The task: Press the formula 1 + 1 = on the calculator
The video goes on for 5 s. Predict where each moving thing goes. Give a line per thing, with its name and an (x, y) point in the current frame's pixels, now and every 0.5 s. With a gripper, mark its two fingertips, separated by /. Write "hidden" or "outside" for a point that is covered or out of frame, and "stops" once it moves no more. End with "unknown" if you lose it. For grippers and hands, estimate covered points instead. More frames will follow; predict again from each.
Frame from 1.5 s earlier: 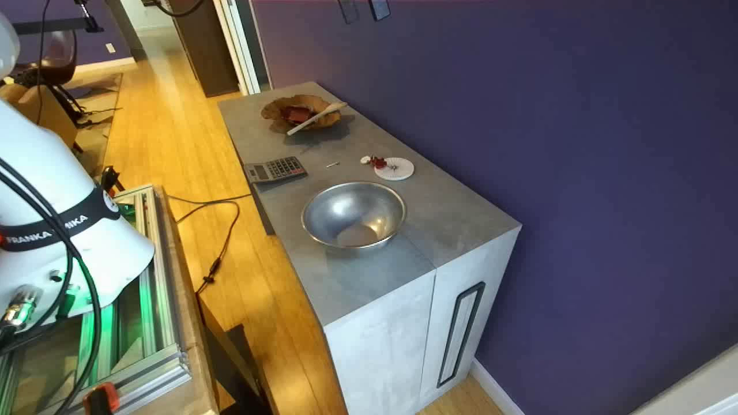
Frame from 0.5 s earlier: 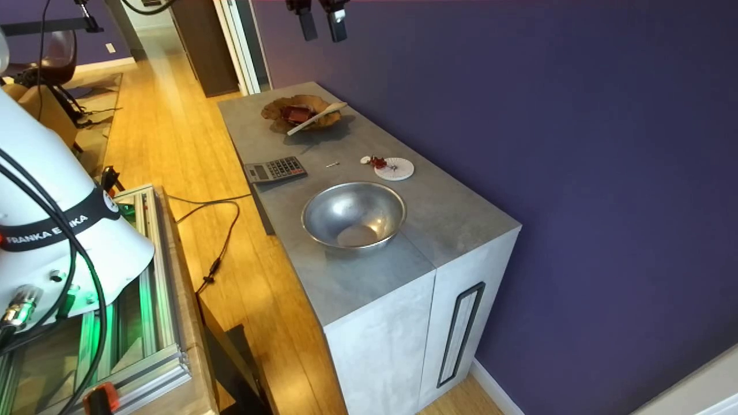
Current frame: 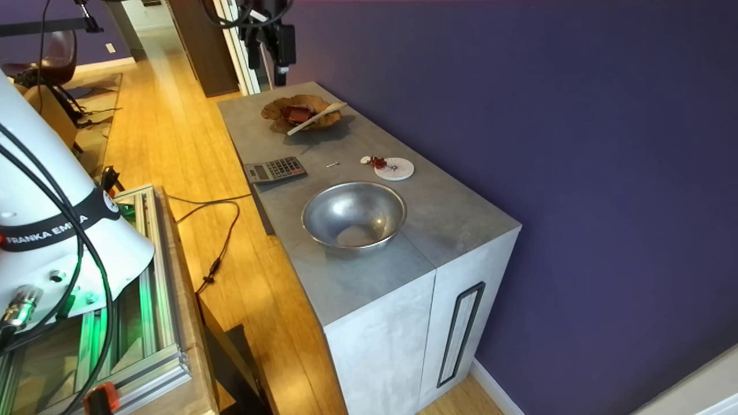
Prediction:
gripper: (281, 86)/(257, 71) (275, 130)/(255, 112) (280, 136)/(259, 118) (277, 142)/(262, 132) (278, 153)/(275, 150) (281, 159)/(281, 159) (285, 163)/(285, 163) (287, 166)/(287, 166) stops

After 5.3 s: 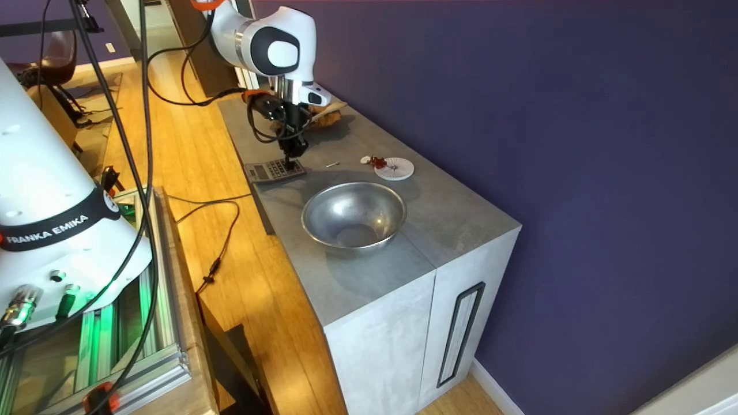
gripper: (291, 169)/(291, 169) (291, 169)/(291, 169) (291, 169)/(291, 169) (291, 169)/(291, 169) (291, 169)/(291, 169) (292, 164)/(292, 164) (286, 156)/(286, 156) (276, 153)/(276, 152) (276, 151)/(276, 151) (282, 153)/(282, 153) (288, 158)/(288, 158)

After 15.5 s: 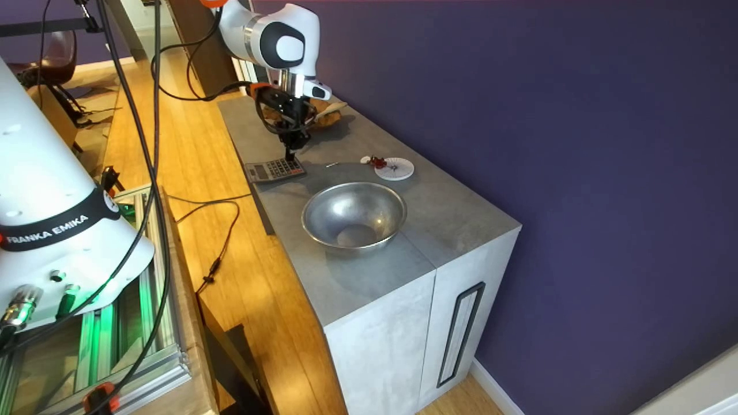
gripper: (291, 161)/(291, 161) (291, 163)/(291, 163) (292, 163)/(291, 163) (292, 163)/(292, 162) (292, 163)/(292, 163) (292, 163)/(292, 163) (292, 163)/(292, 162) (295, 161)/(295, 161) (295, 155)/(288, 150) (287, 149)/(273, 137) (278, 140)/(263, 126)

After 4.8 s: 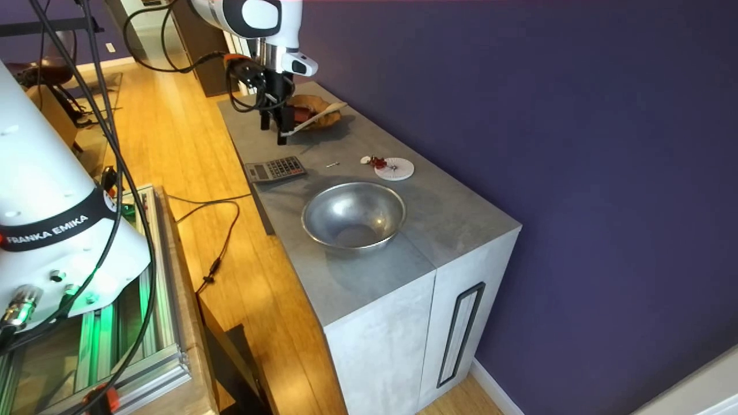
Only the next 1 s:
gripper: (282, 144)/(267, 131) (271, 132)/(256, 118) (264, 121)/(249, 109)

